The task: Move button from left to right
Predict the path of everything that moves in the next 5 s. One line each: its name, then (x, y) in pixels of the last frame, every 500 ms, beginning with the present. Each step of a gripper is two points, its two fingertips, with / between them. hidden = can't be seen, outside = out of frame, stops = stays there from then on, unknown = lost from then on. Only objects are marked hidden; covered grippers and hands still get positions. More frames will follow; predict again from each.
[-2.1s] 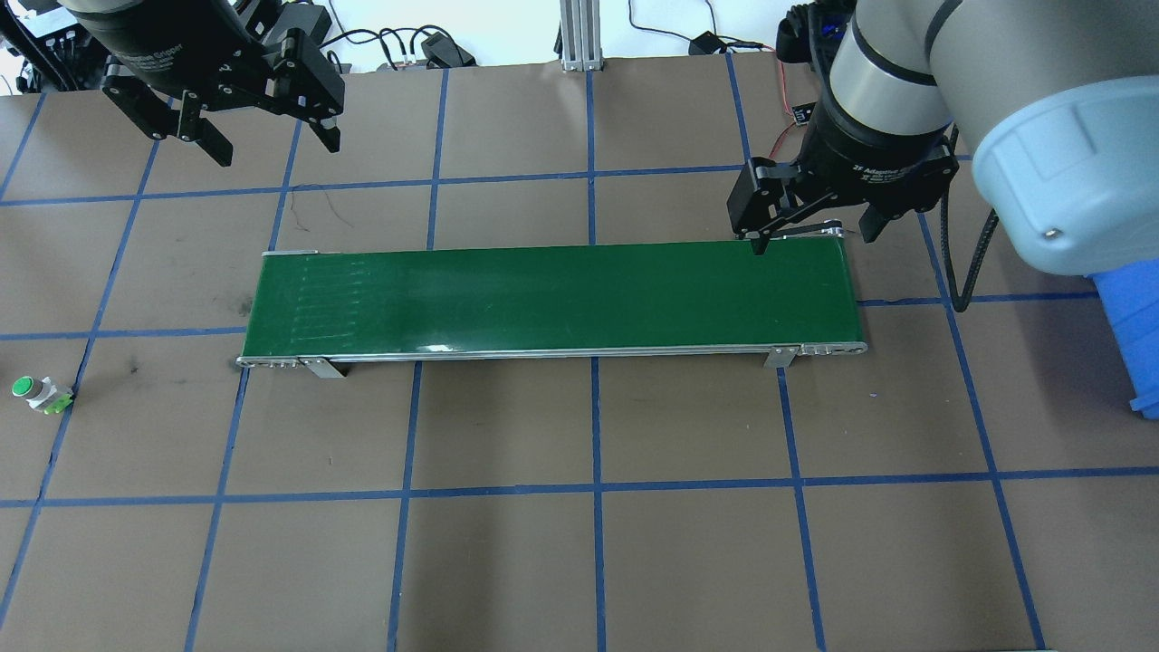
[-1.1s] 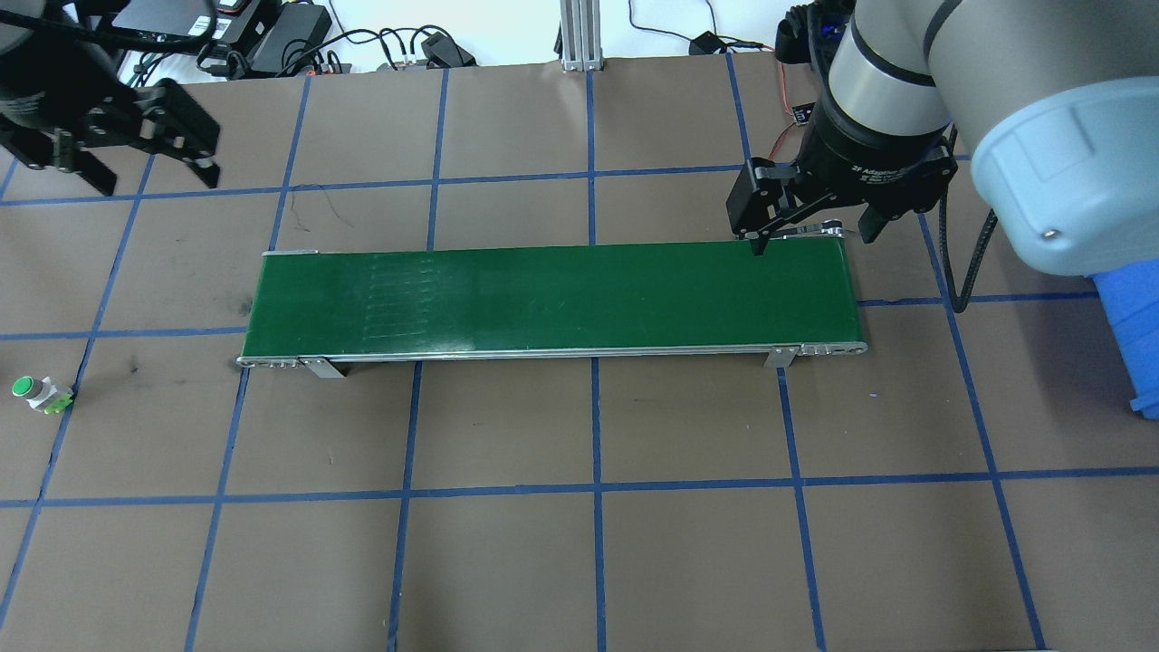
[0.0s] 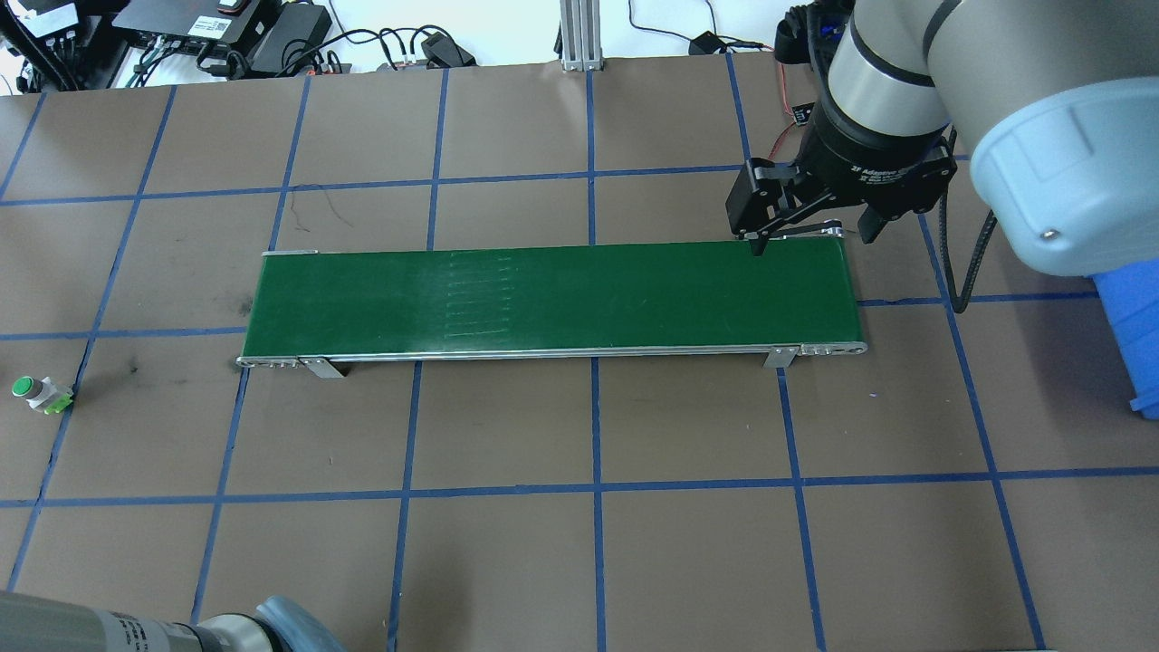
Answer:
green push button with white body: (42, 393) (42, 393) (42, 393) (42, 393) (42, 393) (42, 393) (42, 393) (42, 393) (42, 392) (36, 388) (20, 359)
left gripper: outside outside outside (4, 357)/(14, 405) (21, 355)/(32, 402) (40, 355)/(51, 404) (47, 359)/(56, 406) (49, 362)/(59, 408) (51, 372)/(61, 409) (43, 373)/(53, 401) (27, 344)/(38, 370)

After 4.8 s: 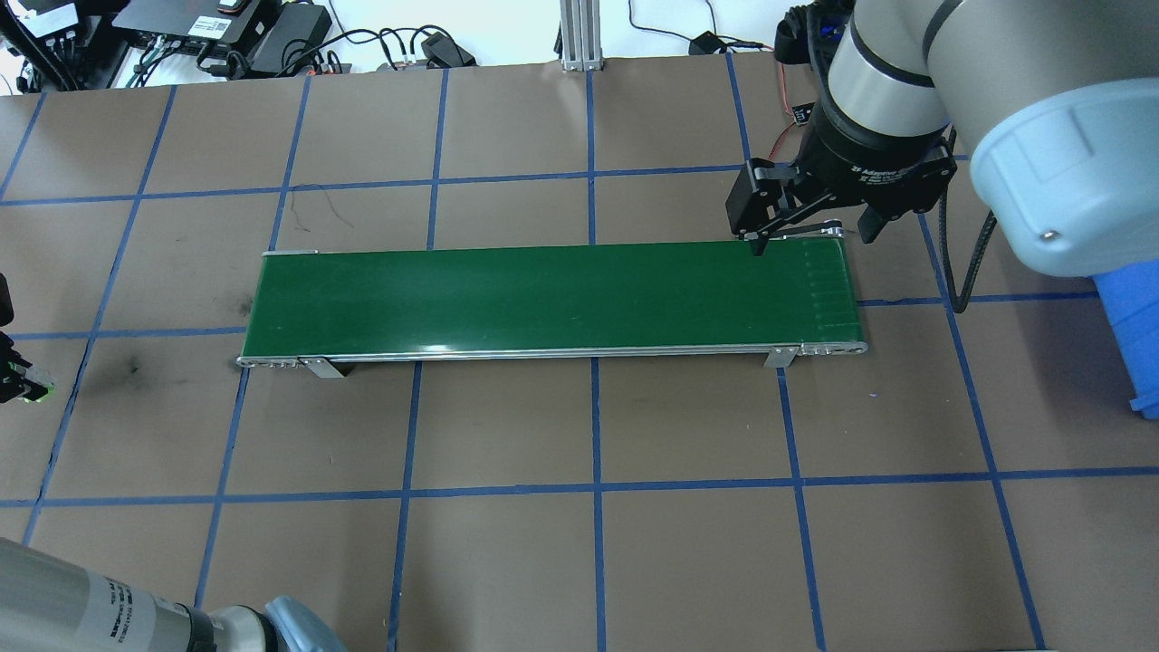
green push button with white body: (25, 384) (15, 323) (150, 240) (235, 253) (296, 267) (302, 279) (303, 284) (309, 296) (315, 301) (341, 302) (380, 301)
left gripper: (33, 368)/(43, 393) (22, 310)/(33, 337) (157, 230)/(162, 259) (241, 244)/(242, 272) (302, 258)/(300, 285) (310, 267)/(306, 295) (310, 273)/(305, 302) (316, 283)/(312, 314) (322, 287)/(316, 319) (327, 280)/(311, 330) (325, 270)/(305, 333)

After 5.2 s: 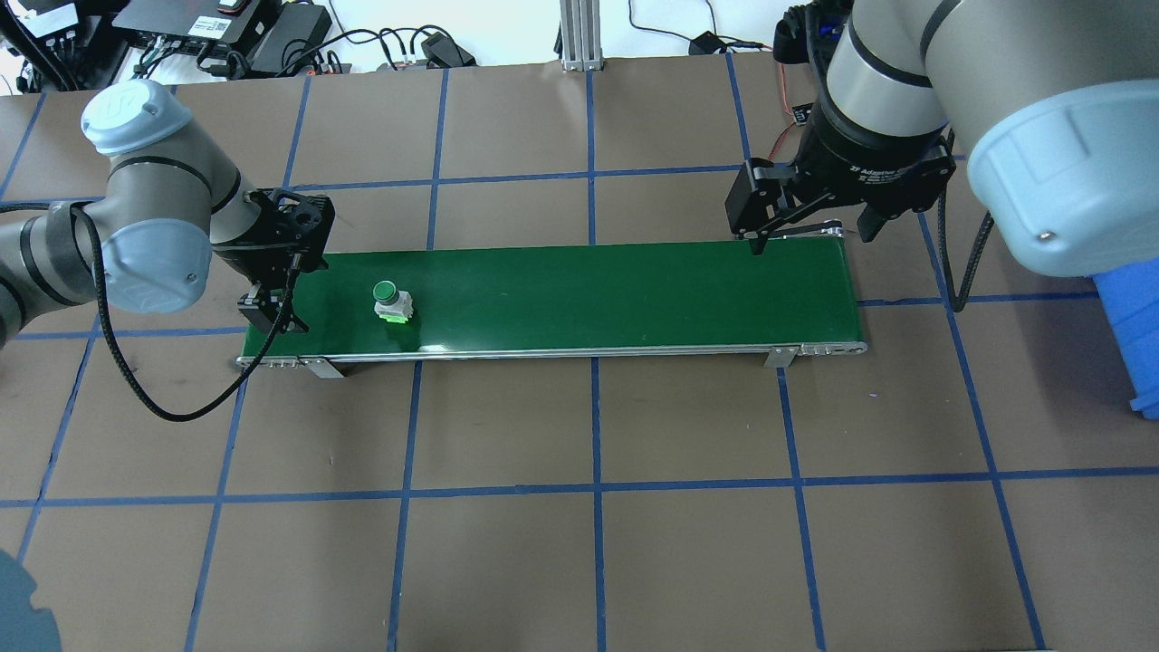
green push button with white body: (393, 301) (434, 301) (472, 300) (514, 298) (555, 297) (596, 297) (636, 296) (679, 294) (721, 293) (761, 292) (791, 292)
left gripper: (324, 268)/(304, 331) (302, 250)/(302, 294) (287, 242)/(320, 268) (268, 199)/(331, 226) (239, 167)/(323, 180) (234, 166)/(333, 164) (248, 169)/(358, 162) stops
right gripper: (757, 254)/(866, 241) (746, 240)/(847, 227) (771, 242)/(857, 231) (803, 259)/(878, 252) (785, 261)/(855, 261) (770, 258)/(837, 261) (767, 256)/(834, 262) (766, 255)/(833, 264) (747, 260)/(812, 268) (734, 269)/(798, 276) (755, 285)/(815, 282)

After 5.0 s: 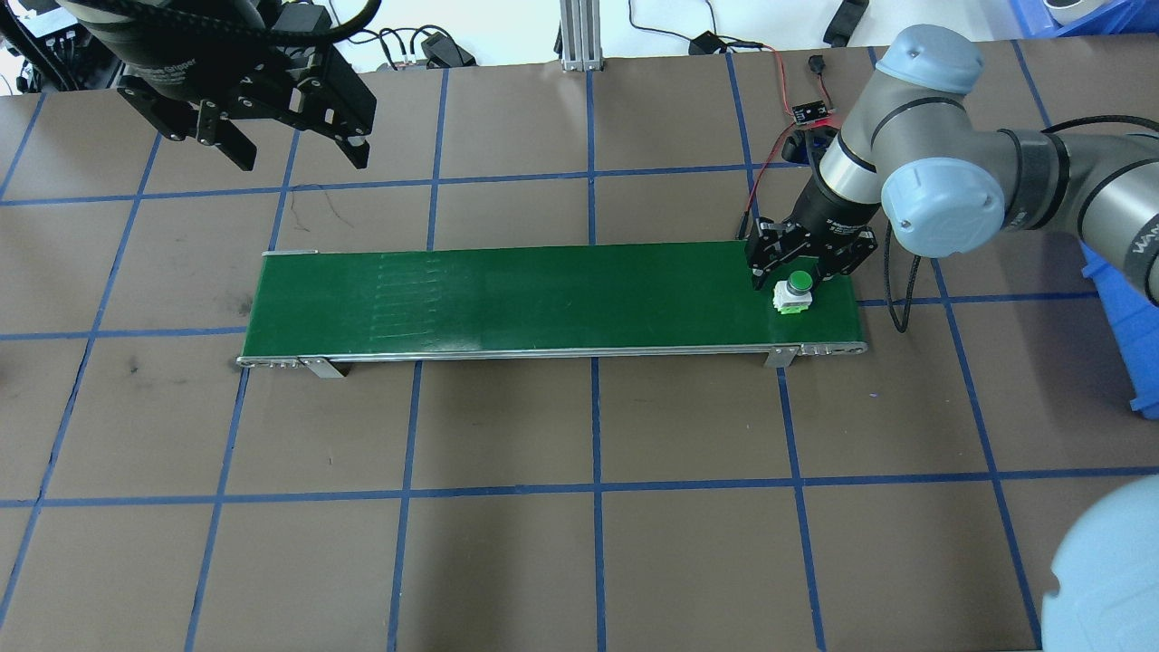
green push button with white body: (793, 292) (813, 295) (842, 278) (915, 226) hidden hidden hidden hidden hidden hidden hidden
right gripper: (757, 286)/(817, 283) (787, 298)/(836, 289) (820, 286)/(862, 269) (890, 237)/(934, 215) outside outside outside outside outside outside (1053, 228)/(1128, 194)

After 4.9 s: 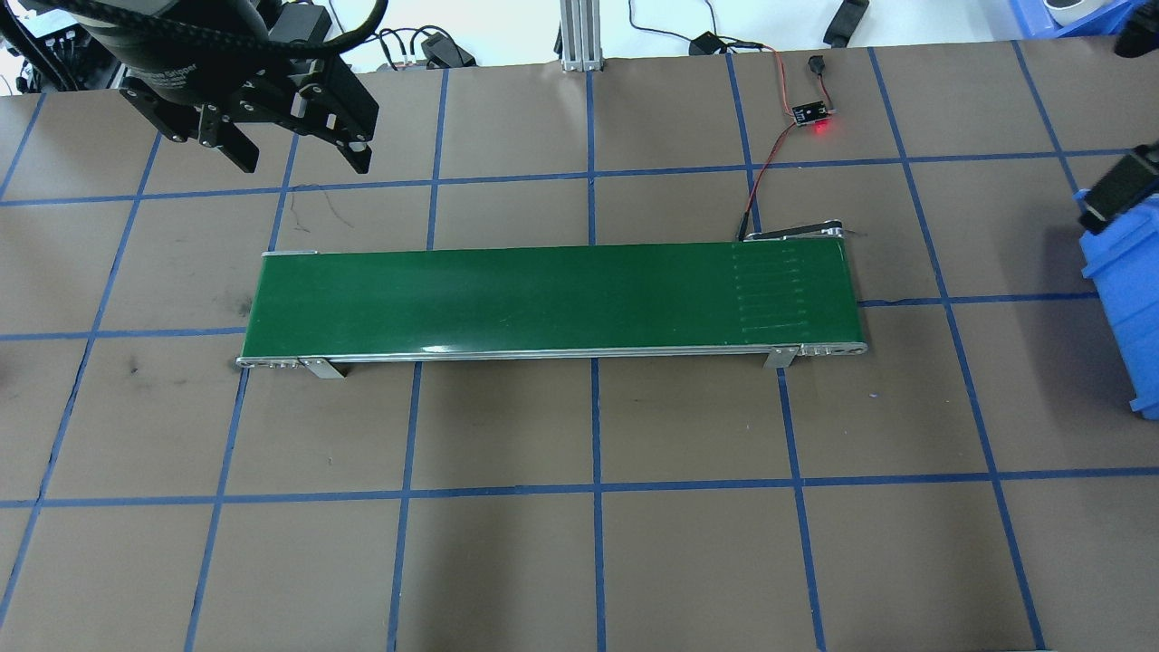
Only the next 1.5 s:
right gripper: (1092, 230)/(1157, 196) (889, 228)/(990, 199) (797, 243)/(904, 223) (793, 244)/(900, 225)

